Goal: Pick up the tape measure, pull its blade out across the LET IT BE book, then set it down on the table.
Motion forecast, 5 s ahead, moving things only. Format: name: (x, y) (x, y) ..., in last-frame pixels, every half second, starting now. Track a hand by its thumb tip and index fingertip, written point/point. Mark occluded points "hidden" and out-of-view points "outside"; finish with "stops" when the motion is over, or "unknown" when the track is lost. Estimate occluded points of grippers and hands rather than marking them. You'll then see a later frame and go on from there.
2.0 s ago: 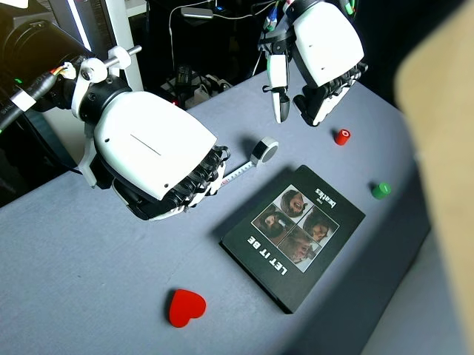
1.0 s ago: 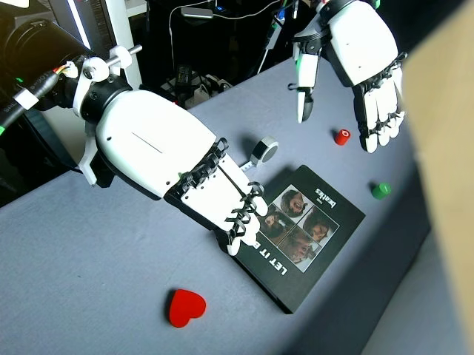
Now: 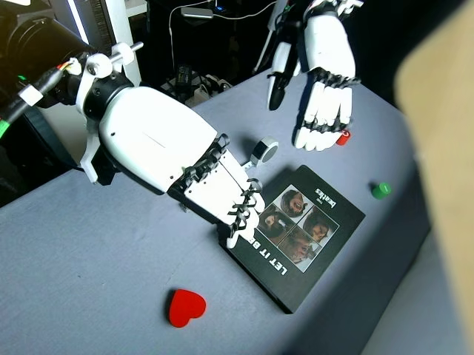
grey tape measure: (264, 152) (264, 152) (264, 152) (264, 152) (264, 151) (264, 151) (264, 150) (260, 144) (269, 146) (327, 139) (340, 141)
left robot hand: (208, 181)/(260, 209) (208, 181)/(261, 210) (208, 181)/(260, 210) (208, 181)/(258, 211) (208, 181)/(256, 212) (208, 182)/(254, 212) (208, 182)/(253, 212) (208, 182)/(253, 212) (216, 169)/(261, 199) (258, 163)/(304, 186) (300, 179)/(336, 193)
right robot hand: (273, 108)/(299, 146) (251, 110)/(269, 154) (246, 121)/(259, 159) (248, 130)/(262, 160) (245, 133)/(259, 160) (248, 138)/(260, 162) (251, 144)/(260, 164) (249, 146)/(253, 158) (258, 146)/(261, 160) (313, 141)/(321, 162) (323, 143)/(336, 166)

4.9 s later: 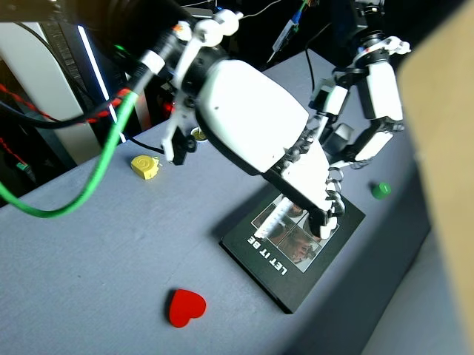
grey tape measure: (338, 141) (350, 145) (352, 146) stops
left robot hand: (298, 176)/(333, 191) (310, 189)/(345, 204) (308, 199)/(341, 211) (306, 209)/(336, 218) (304, 220)/(332, 233) (304, 221)/(333, 232) (308, 221)/(341, 236) (307, 223)/(340, 238) (307, 223)/(340, 238) (305, 226)/(327, 237) (304, 228)/(314, 236)
right robot hand: (321, 142)/(333, 165) (332, 146)/(346, 171) (332, 147)/(348, 172) stops

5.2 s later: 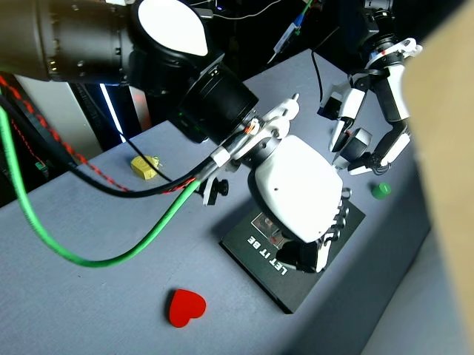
grey tape measure: (354, 147) (355, 147) (355, 147) (355, 147) (355, 147) (355, 147) (355, 146) (355, 146) (359, 145) (367, 148) (365, 160)
left robot hand: (304, 229)/(309, 235) (294, 251)/(299, 258) (283, 276)/(288, 283) (271, 303)/(277, 310) (259, 330)/(265, 337) (250, 343)/(256, 350) (241, 318)/(247, 325) (241, 309)/(298, 340) (243, 284)/(327, 325) (249, 242)/(325, 272) (252, 227)/(323, 253)
right robot hand: (333, 149)/(351, 172) (334, 149)/(352, 172) (334, 149)/(353, 172) (334, 149)/(353, 172) (335, 149)/(354, 172) (335, 149)/(354, 172) (335, 149)/(353, 171) (335, 148)/(352, 170) (339, 147)/(356, 168) (349, 149)/(365, 168) (348, 160)/(361, 179)

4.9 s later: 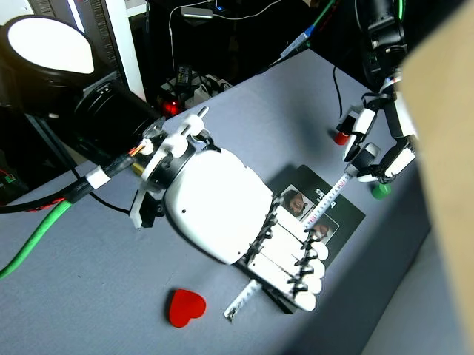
grey tape measure: (364, 160) (369, 162) (368, 161) (374, 160) (372, 160) (370, 160) (372, 158) (359, 145) (328, 124) (303, 127) (290, 135)
left robot hand: (252, 227)/(324, 254) (252, 225)/(322, 251) (252, 224)/(323, 250) (252, 223)/(323, 249) (252, 223)/(322, 249) (252, 223)/(321, 249) (250, 223)/(318, 251) (249, 224)/(318, 251) (248, 221)/(317, 247) stops
right robot hand: (347, 159)/(360, 178) (352, 162)/(364, 181) (351, 160)/(363, 178) (357, 159)/(369, 177) (356, 159)/(367, 176) (354, 158)/(365, 176) (355, 157)/(365, 175) (341, 143)/(355, 163) (313, 123)/(324, 141) (289, 125)/(299, 143) (281, 128)/(294, 149)

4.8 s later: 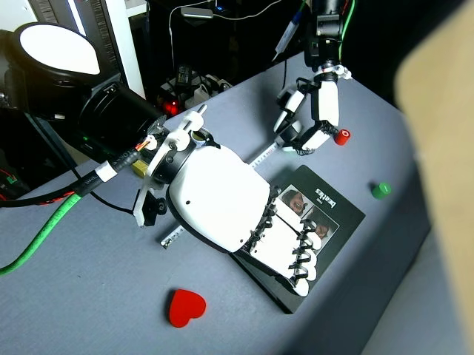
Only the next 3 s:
grey tape measure: (290, 133) (290, 138) (291, 144) (292, 148) stops
left robot hand: (248, 220)/(317, 246) (247, 217)/(315, 243) (247, 214)/(314, 240) (244, 210)/(306, 236) (234, 205)/(273, 223) (228, 201)/(248, 212) (226, 200)/(239, 209)
right robot hand: (276, 130)/(285, 148) (287, 124)/(307, 150) (298, 119)/(329, 152) (310, 118)/(347, 157) (322, 141)/(351, 170) (333, 151)/(352, 151) (314, 153)/(326, 137)

